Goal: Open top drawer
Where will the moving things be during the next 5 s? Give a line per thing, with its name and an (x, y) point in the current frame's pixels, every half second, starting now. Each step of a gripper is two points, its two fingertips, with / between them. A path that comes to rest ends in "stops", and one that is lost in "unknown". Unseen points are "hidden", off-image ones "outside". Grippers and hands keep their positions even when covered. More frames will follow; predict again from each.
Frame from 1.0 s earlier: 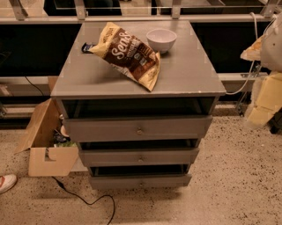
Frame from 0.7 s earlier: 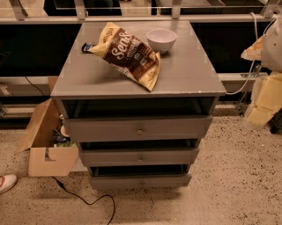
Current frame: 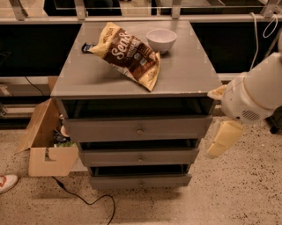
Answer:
gray wooden drawer: (138, 120) (138, 120) (138, 120) (138, 120) (138, 120) (138, 120) (138, 120) (138, 120) (138, 120) (138, 122) (138, 127)
robot gripper: (208, 94)/(208, 156) (197, 99)/(191, 156) (191, 97)/(188, 154) (181, 101)/(184, 155) (175, 106)/(180, 159) (170, 108)/(177, 158) (165, 110)/(172, 156) (165, 109)/(171, 152) (164, 110)/(170, 150) (164, 115)/(167, 144) (166, 124)/(167, 139)

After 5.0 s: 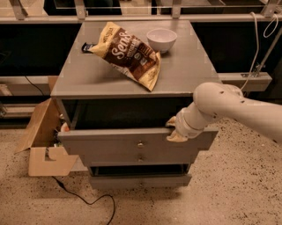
gray wooden drawer: (138, 127) (138, 130) (138, 131) (138, 131) (138, 132) (138, 132) (138, 132) (138, 133) (138, 137) (139, 142) (139, 145)
robot gripper: (166, 124)/(167, 139) (166, 129)/(168, 143) (166, 131)/(168, 145) (166, 131)/(168, 145) (166, 129)/(171, 154) (165, 125)/(173, 165) (164, 122)/(174, 168) (165, 130)/(174, 173) (167, 141)/(173, 171) (170, 150)/(173, 168) (171, 156)/(174, 173)

